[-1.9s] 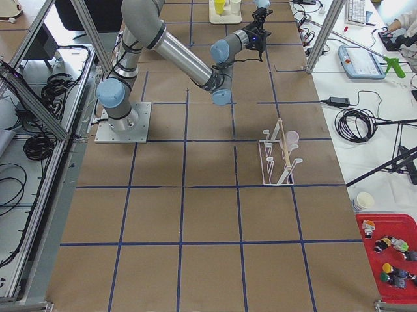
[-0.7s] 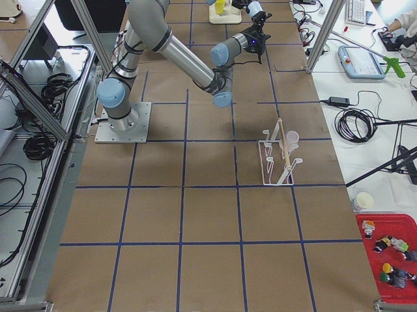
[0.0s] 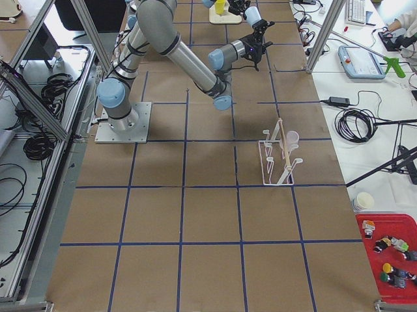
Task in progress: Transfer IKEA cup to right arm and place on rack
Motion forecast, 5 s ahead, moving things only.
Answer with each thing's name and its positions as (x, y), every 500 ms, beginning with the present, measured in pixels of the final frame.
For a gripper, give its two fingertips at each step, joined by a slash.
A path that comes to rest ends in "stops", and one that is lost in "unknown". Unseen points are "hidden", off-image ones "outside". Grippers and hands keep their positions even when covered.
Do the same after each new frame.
light blue cup: (253, 16) (253, 18) (251, 22) (249, 25) stops
robot's left gripper: (247, 19)/(246, 20) (247, 22)/(247, 22) (245, 27)/(245, 27) (242, 28)/(242, 28) stops
robot's right gripper: (273, 24)/(272, 42) (272, 25)/(270, 42) (271, 26)/(268, 43) (270, 31)/(267, 46) (262, 30)/(258, 46) (260, 33)/(255, 47) (258, 29)/(254, 43) (256, 25)/(252, 39) stops

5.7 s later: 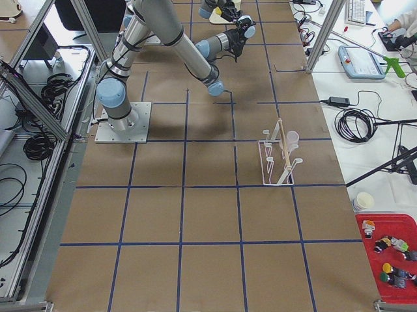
light blue cup: (247, 27) (247, 27) (249, 29) (253, 32) (259, 39) (266, 49) (267, 59) (270, 70) (282, 86) (292, 103) (300, 124)
robot's left gripper: (240, 27)/(240, 27) (242, 26)/(239, 26) (248, 20)/(235, 19) (252, 8)/(242, 7) (257, 4)/(250, 3) (263, 5)/(260, 4) (261, 7)/(262, 10) (248, 5)/(250, 11) outside/(238, 4) outside/(228, 1) outside
robot's right gripper: (255, 23)/(252, 33) (255, 23)/(253, 32) (256, 23)/(253, 32) (259, 24)/(256, 34) (267, 31)/(267, 42) (270, 41)/(274, 52) (269, 47)/(278, 56) (269, 59)/(280, 67) (285, 73)/(294, 83) (298, 92)/(305, 101) (308, 116)/(314, 125)

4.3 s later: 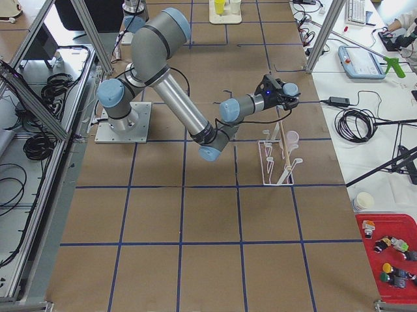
light blue cup: (289, 94) (296, 115) (302, 134) (304, 150) (304, 152) (305, 153) (305, 153) (297, 158) (290, 162) (291, 164) (295, 165)
robot's left gripper: outside/(232, 2) outside outside stops
robot's right gripper: (293, 84)/(301, 93) (304, 106)/(311, 115) (311, 128)/(317, 139) (314, 144)/(319, 156) (316, 150)/(321, 162) (315, 148)/(320, 159) (314, 146)/(319, 157) (313, 148)/(318, 159) (311, 146)/(317, 162) (311, 143)/(318, 162) (317, 132)/(326, 149)

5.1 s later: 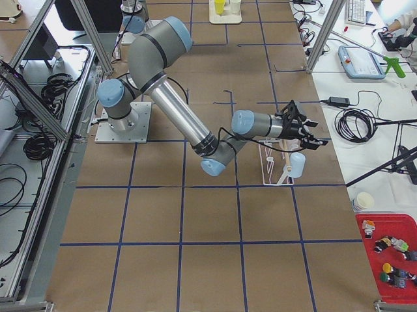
robot's right gripper: (318, 125)/(328, 143) (319, 116)/(327, 133) (308, 95)/(315, 111) (279, 74)/(285, 90) (254, 53)/(258, 66) (234, 37)/(236, 49) (217, 36)/(217, 49) (213, 38)/(212, 51) stops

